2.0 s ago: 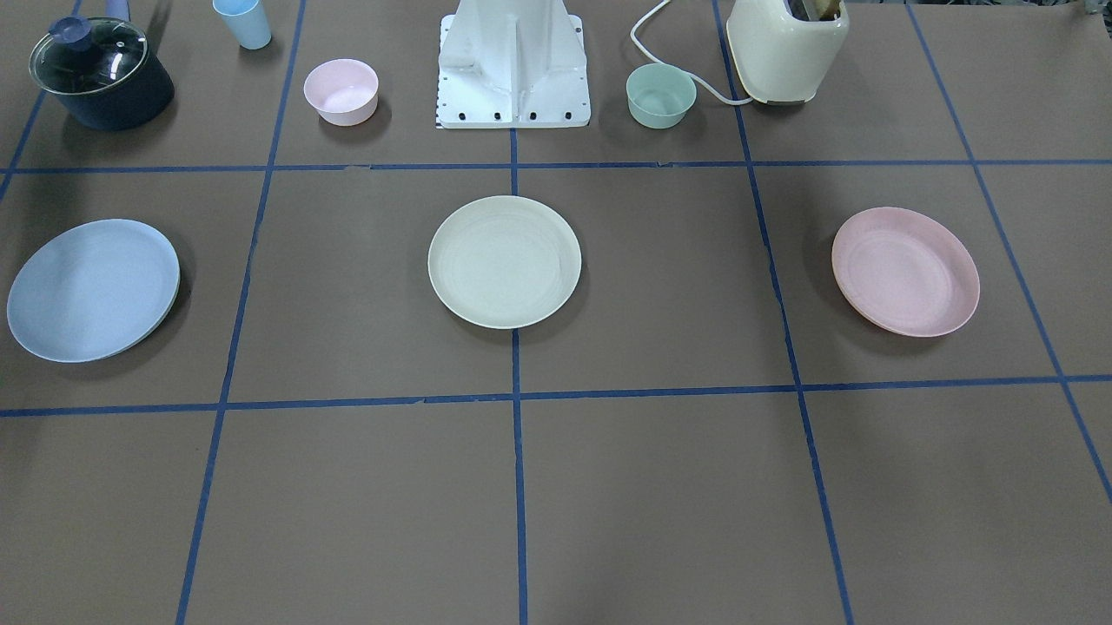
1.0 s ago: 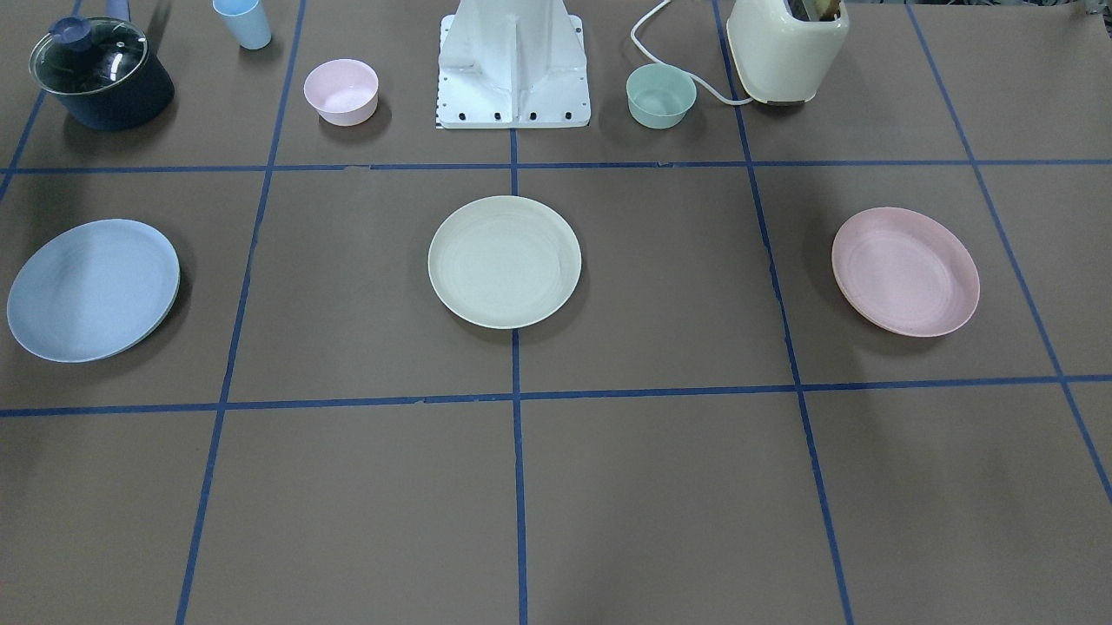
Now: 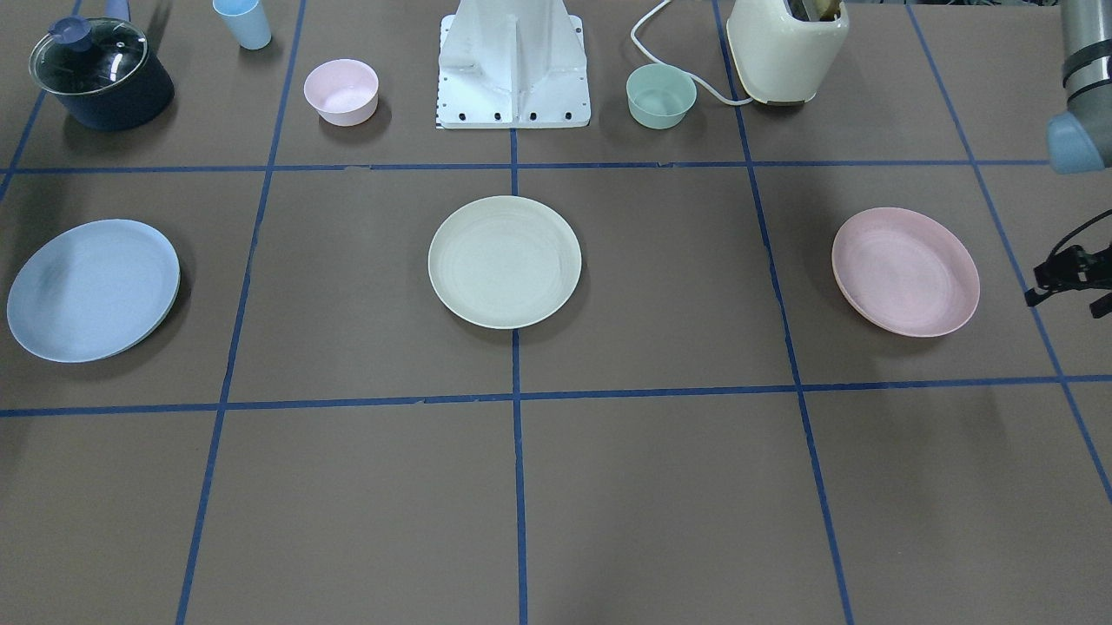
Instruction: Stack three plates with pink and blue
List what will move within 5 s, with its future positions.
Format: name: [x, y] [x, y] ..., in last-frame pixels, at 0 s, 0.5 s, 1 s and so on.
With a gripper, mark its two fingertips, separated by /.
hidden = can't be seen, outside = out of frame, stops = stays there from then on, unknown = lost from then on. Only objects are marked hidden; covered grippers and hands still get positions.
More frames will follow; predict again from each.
pink plate: [905, 271] [905, 271] [900, 270] [885, 269] [870, 268] [763, 252] [634, 232] [534, 227] [507, 256] stops
robot's left gripper: [1090, 312]/[1029, 301] [1020, 304]/[965, 289] [999, 298]/[951, 284] [985, 296]/[953, 286] [950, 285]/[947, 284] [886, 267]/[884, 266] [695, 234]/[693, 233] [606, 238]/[604, 237] [588, 239]/[568, 232] [625, 249]/[570, 231] [639, 255]/[582, 236]
robot's right gripper: outside outside outside outside outside outside outside outside outside outside [29, 317]/outside

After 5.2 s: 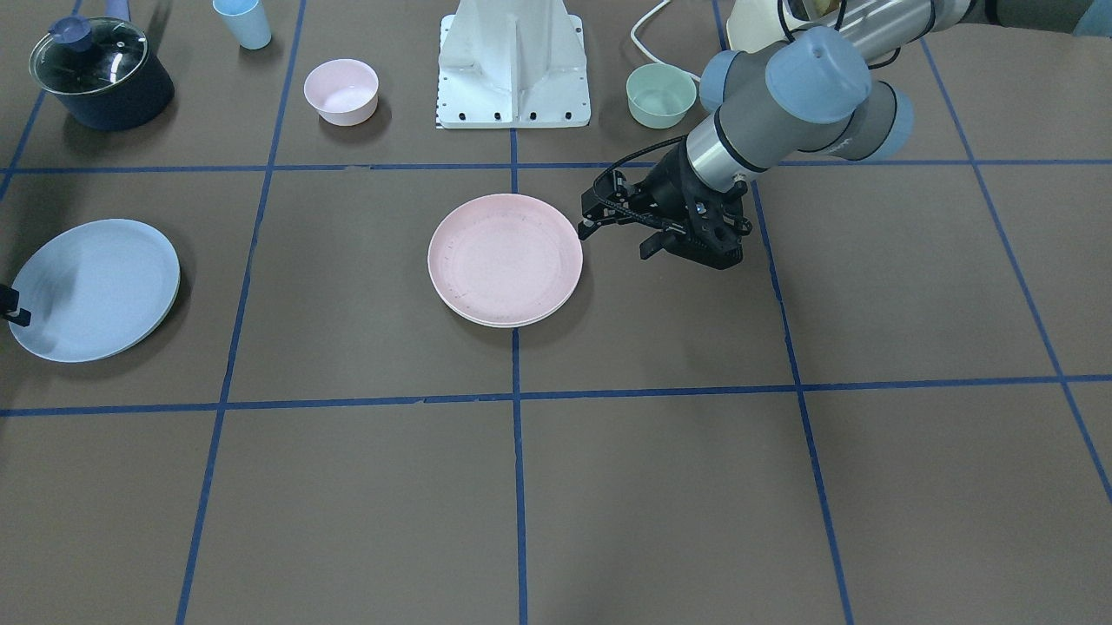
blue plate: [94, 290] [105, 300] [116, 310] [209, 294] [328, 269] [398, 253] [456, 239] [498, 233] [500, 246] [502, 255] [502, 255]
robot's left gripper: [638, 254]/[582, 235] [642, 251]/[586, 232] [643, 247]/[587, 227] [656, 244]/[599, 223] [685, 255]/[628, 234] [693, 258]/[635, 238] [693, 257]/[635, 237] [694, 257]/[636, 237] [719, 265]/[663, 245] [887, 300]/[827, 275] outside/[1085, 307]
robot's right gripper: [31, 319]/outside [27, 325]/[15, 328] [35, 320]/[32, 320] [87, 299]/[84, 299] [245, 269]/[242, 269] [376, 242]/[373, 242] [413, 230]/[410, 231] [428, 229]/[416, 231] [405, 243]/[358, 248] [259, 285]/[202, 290] [37, 306]/outside

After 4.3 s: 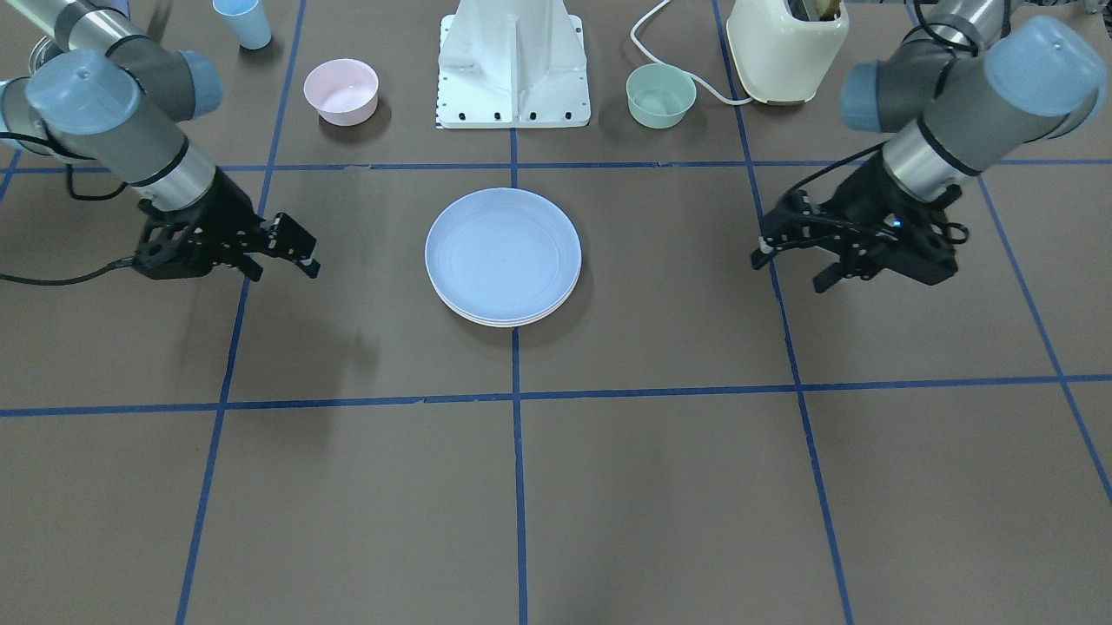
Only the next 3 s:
robot's left gripper: [813, 288]/[756, 265] [1070, 324]/[999, 298] outside outside stops
robot's right gripper: [316, 274]/[263, 277] [113, 302]/[46, 310] outside outside stops

